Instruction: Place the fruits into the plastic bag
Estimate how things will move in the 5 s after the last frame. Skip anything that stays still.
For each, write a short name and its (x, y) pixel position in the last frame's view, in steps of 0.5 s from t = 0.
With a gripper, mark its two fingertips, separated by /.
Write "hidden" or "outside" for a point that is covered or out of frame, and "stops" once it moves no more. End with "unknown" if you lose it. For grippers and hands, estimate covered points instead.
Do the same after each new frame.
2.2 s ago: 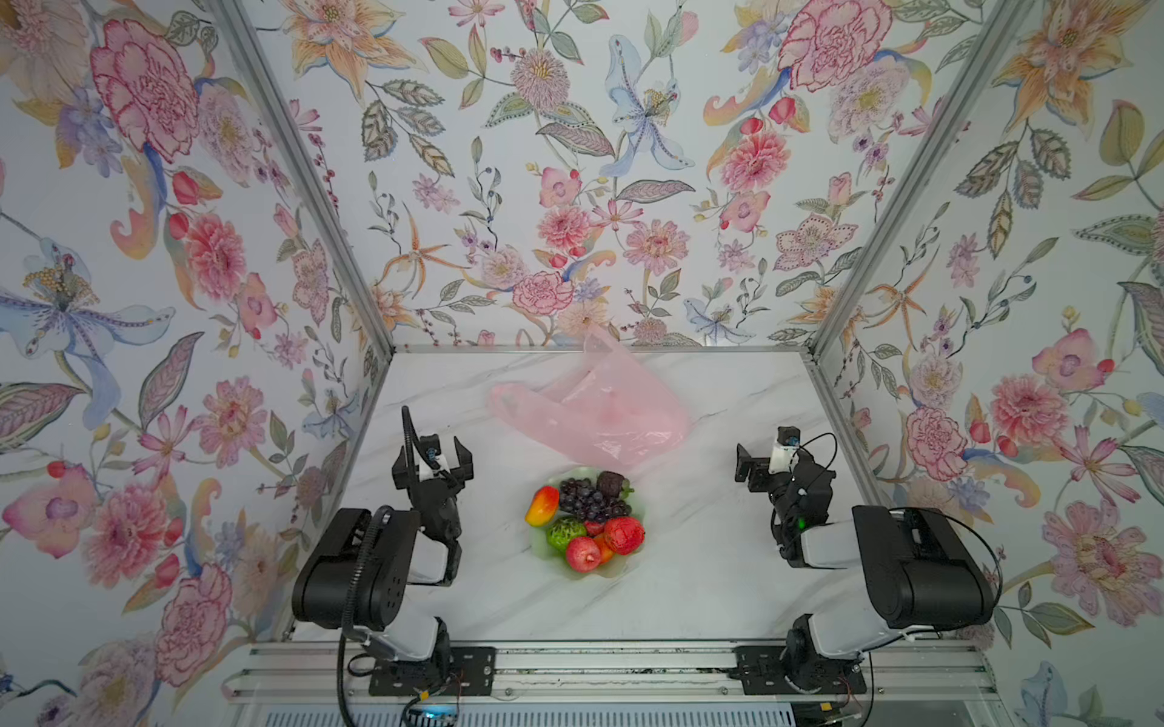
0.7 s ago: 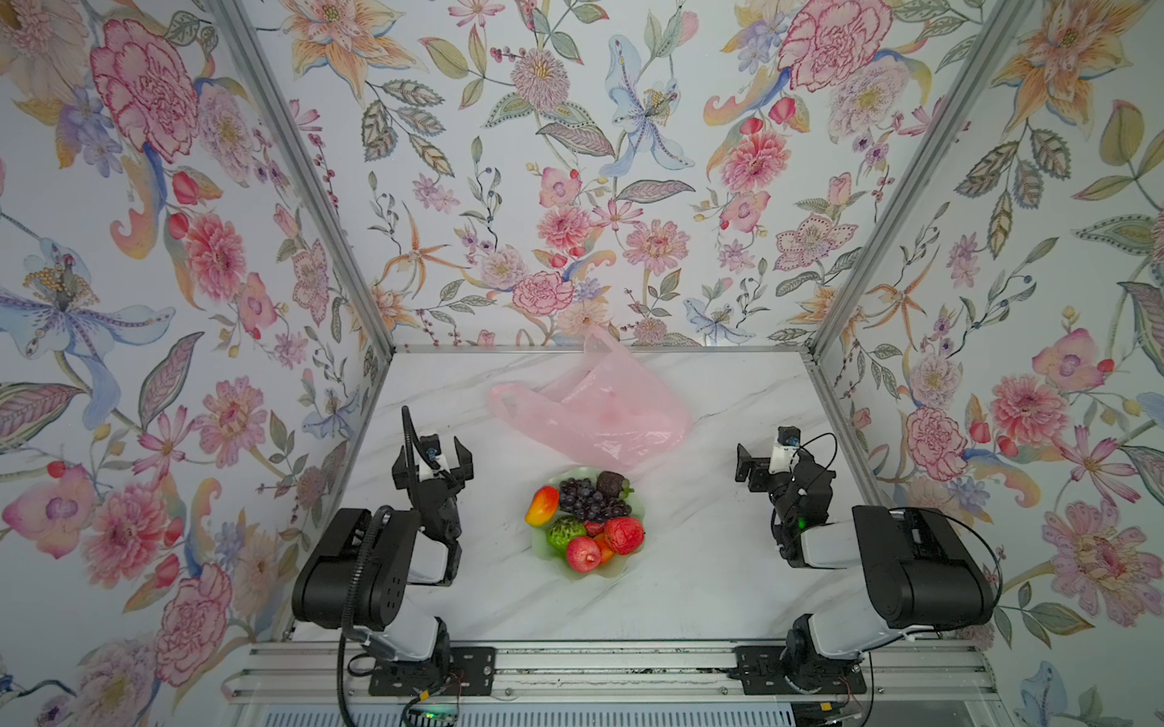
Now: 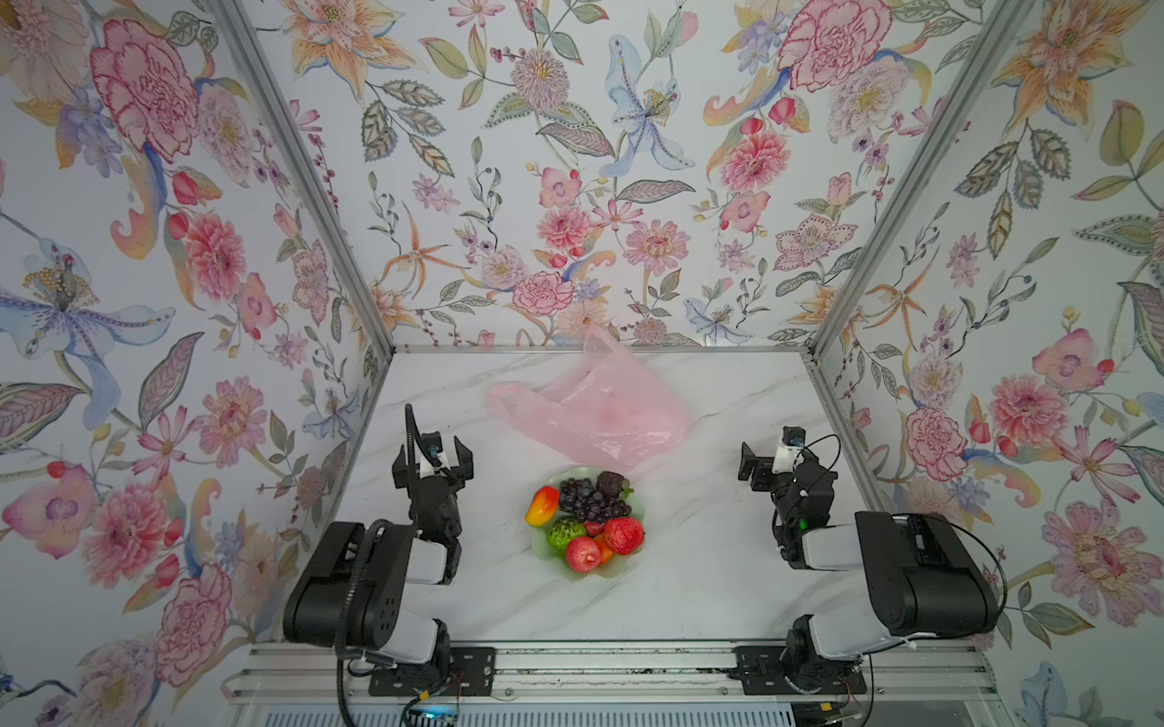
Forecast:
pink plastic bag: (598, 411) (598, 411) (598, 411) (598, 411) (598, 411) (597, 393) (640, 338) (626, 350) (612, 363) (609, 372) (609, 380)
robot's left gripper: (406, 446)/(455, 439) (375, 413)/(427, 390) (449, 431)/(489, 417) (470, 444)/(504, 432) (477, 444)/(510, 431) (475, 444)/(506, 428) (484, 436)/(506, 419) (493, 425)/(499, 407) (496, 423)/(491, 400) (507, 438)/(499, 413) (530, 435)/(525, 422)
robot's right gripper: (744, 445)/(789, 447) (785, 387)/(827, 404) (718, 425)/(744, 442) (657, 446)/(681, 464) (632, 432)/(656, 447) (642, 403)/(643, 404) (649, 385)/(650, 385) (662, 396)/(663, 395) (668, 423)/(669, 422) (669, 442)/(669, 441) (672, 444)/(672, 443)

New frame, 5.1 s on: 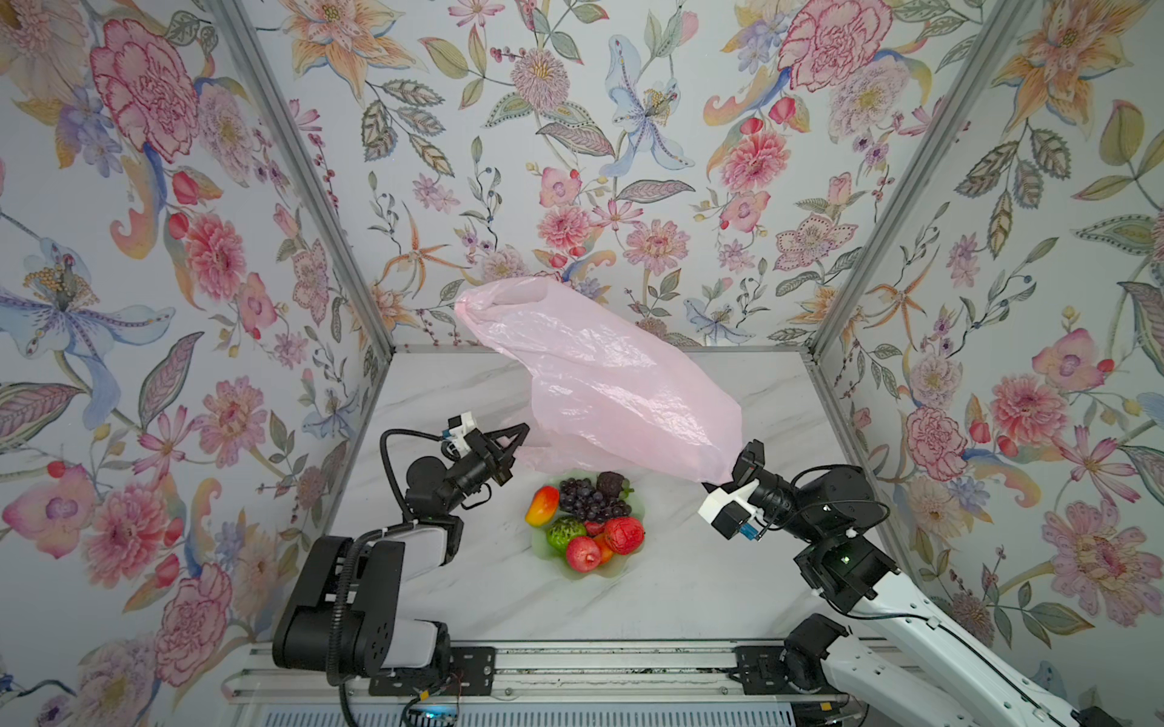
pink plastic bag: (609, 382) (586, 372) (567, 351) (555, 347) (552, 340) (563, 371) (567, 385) (563, 383) (559, 389) (590, 404) (608, 407)
robot's left gripper: (527, 427)/(527, 426) (504, 352)/(504, 351) (504, 294)/(505, 294) (539, 375)/(540, 375) (576, 398)/(577, 398) (594, 450)/(594, 451) (587, 460)/(587, 460) (581, 473)/(582, 474) (574, 490)/(575, 490) (538, 383)/(539, 383) (537, 338)/(538, 338)
robot's right gripper: (673, 445)/(674, 444) (666, 445)/(698, 412) (754, 410)/(790, 407) (690, 403)/(712, 411) (639, 355)/(670, 360) (630, 354)/(664, 359) (652, 371)/(682, 379) (643, 355)/(669, 362) (644, 344)/(650, 345) (689, 320)/(690, 320) (660, 318)/(661, 318)

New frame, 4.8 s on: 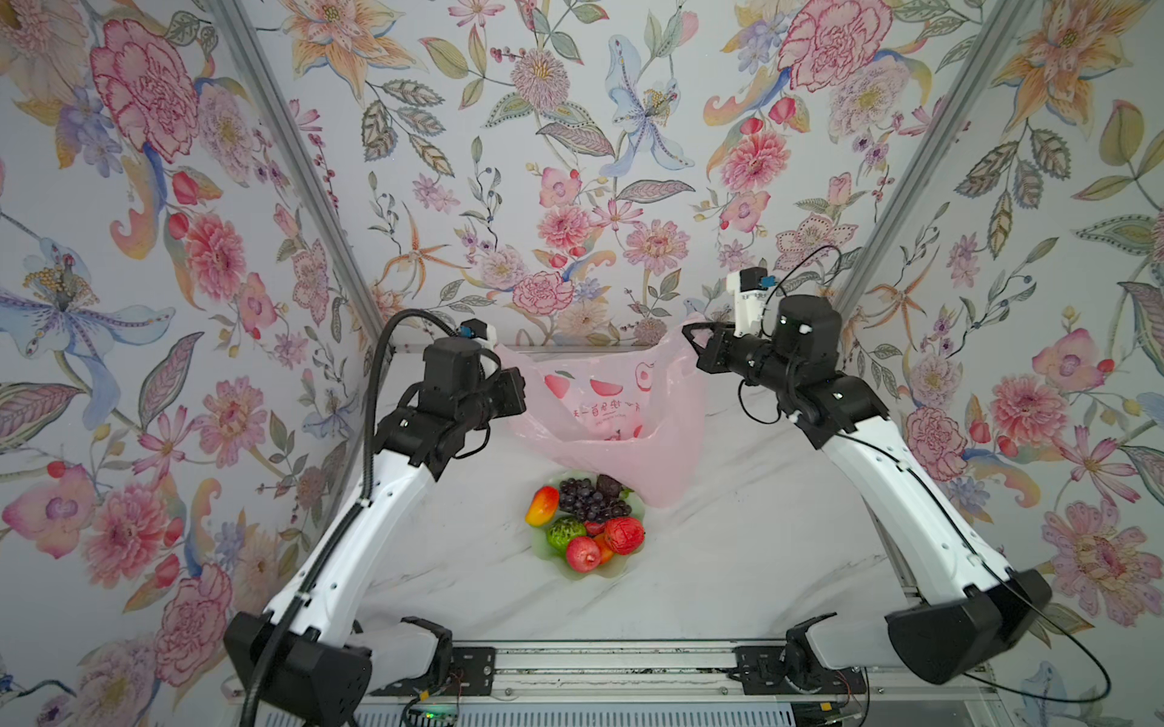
pink plastic bag: (613, 414) (595, 388) (576, 360) (549, 355) (506, 314) (479, 333) (506, 391) (515, 397) (520, 403) (521, 412) (522, 414)
robot's left gripper: (522, 380)/(523, 380) (553, 234)/(554, 235) (514, 424)/(515, 424) (489, 418)/(490, 417) (413, 276)/(415, 276) (476, 462)/(477, 462) (475, 457)/(477, 456) (477, 453)/(477, 453) (503, 468)/(504, 468) (508, 472)/(509, 472) (517, 476)/(517, 476)
robot's right gripper: (684, 328)/(685, 328) (638, 255)/(639, 254) (636, 423)/(637, 423) (619, 368)/(620, 368) (590, 266)/(590, 265) (590, 405)/(591, 405) (601, 386)/(601, 385) (605, 386)/(626, 383) (649, 386)/(677, 384) (631, 497)/(665, 478) (622, 541)/(658, 519)

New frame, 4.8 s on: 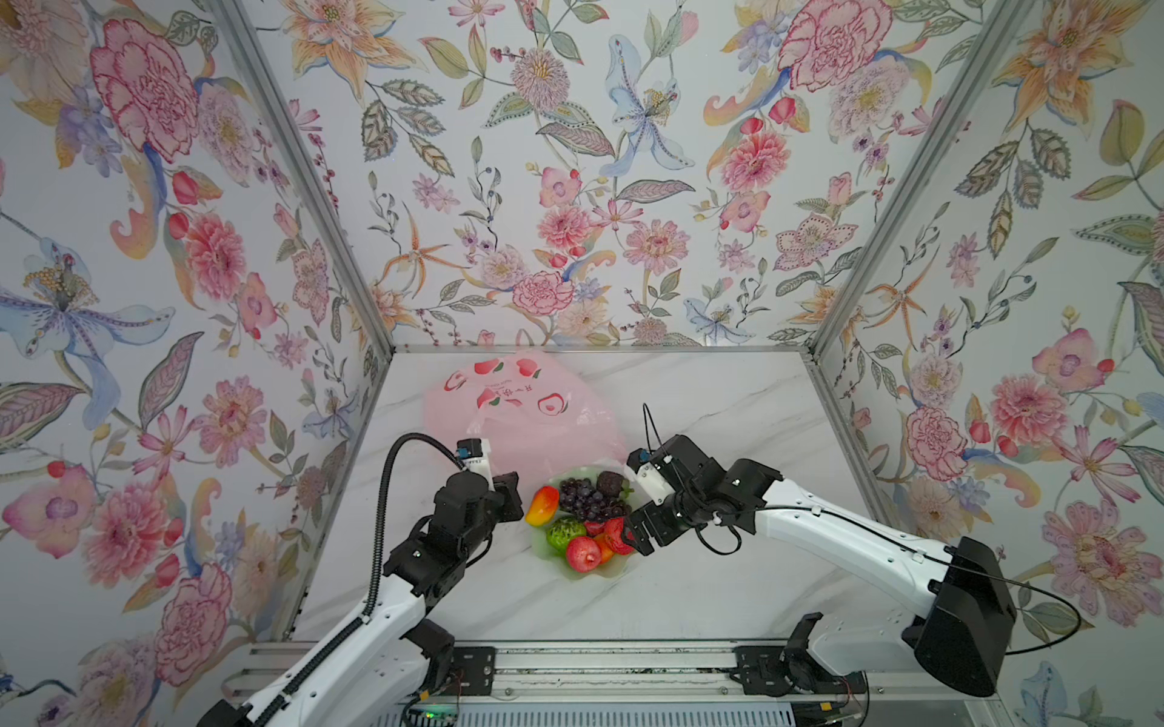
bright red round fruit: (624, 534) (623, 534) (623, 534) (622, 530) (615, 502) (584, 463) (534, 442) (534, 449) (540, 431) (543, 416) (539, 430)
robot's left gripper: (517, 476)/(517, 476) (517, 477)/(518, 477) (518, 477)/(519, 477) (519, 476)/(519, 476) (521, 477)/(522, 477) (528, 475)/(528, 475) (530, 475)/(531, 475) (533, 473)/(534, 473) (538, 470)/(539, 470) (537, 469)/(538, 469) (542, 483)/(542, 483)
robot's right gripper: (624, 538)/(660, 515) (615, 537)/(647, 519) (610, 539)/(638, 525) (611, 537)/(634, 525) (623, 503)/(641, 502) (585, 458)/(599, 461) (524, 449)/(542, 449) (526, 448)/(546, 447) (531, 414)/(557, 423) (512, 399)/(535, 412) (549, 381)/(581, 388)

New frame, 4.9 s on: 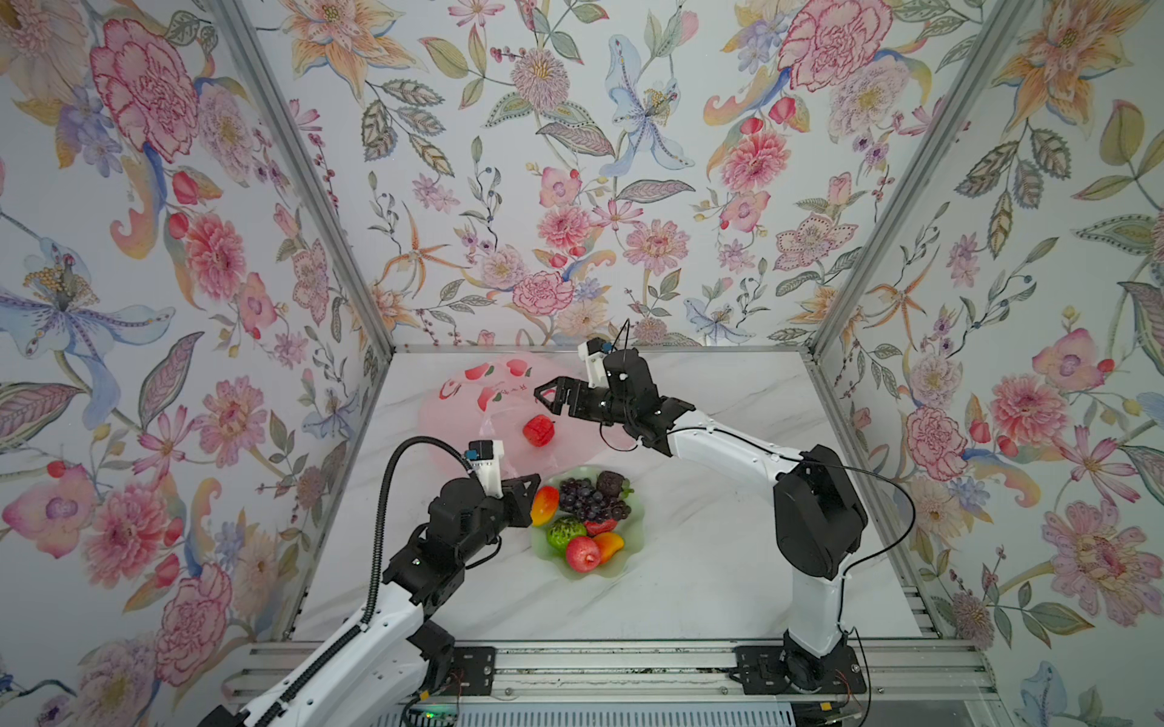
pinkish red apple: (582, 554) (582, 554) (582, 554) (582, 554) (582, 554) (582, 554) (582, 554) (584, 551) (586, 539) (582, 515) (570, 495)
robot's left gripper: (539, 478)/(540, 478) (548, 487)/(549, 487) (538, 480)/(539, 480) (521, 470)/(522, 470) (516, 471)/(517, 471) (512, 471)/(513, 471) (514, 479)/(515, 479) stops
robot's right gripper: (536, 392)/(567, 400) (549, 399)/(587, 395) (609, 474)/(646, 460) (612, 498)/(651, 482) (582, 519)/(619, 501) (570, 549)/(603, 530) (566, 557)/(596, 540) (571, 554)/(595, 541) (569, 540)/(592, 528) (574, 509)/(593, 509) (554, 490)/(572, 493)

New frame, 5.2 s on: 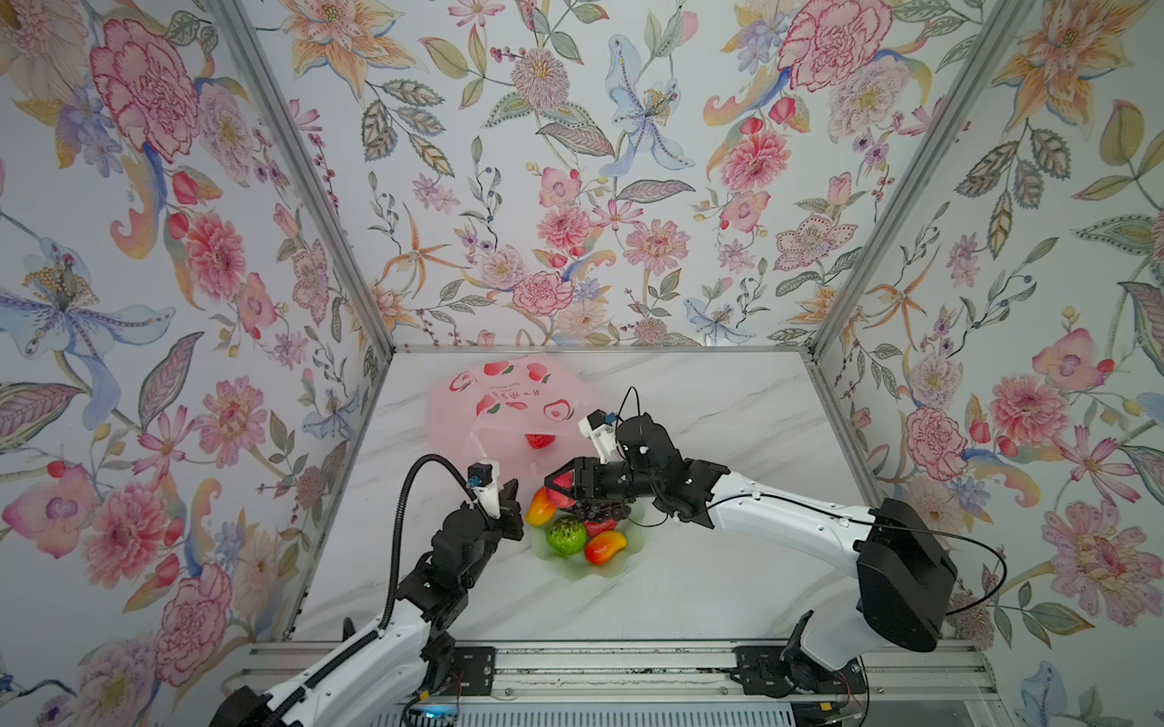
bright red round fruit: (540, 436) (540, 436) (540, 436) (540, 432) (540, 425) (540, 418) stops
pinkish red apple: (564, 489) (549, 481) (536, 472) (544, 448) (559, 431) (571, 419) (570, 423) stops
robot's right gripper: (547, 483)/(564, 485) (532, 479)/(551, 481) (520, 470)/(540, 470) (533, 441)/(556, 433) (549, 412)/(572, 402) (564, 406)/(587, 398) (559, 415)/(591, 405) (547, 427)/(578, 415) (542, 441)/(569, 432) (567, 515)/(576, 465) (560, 517)/(545, 471)

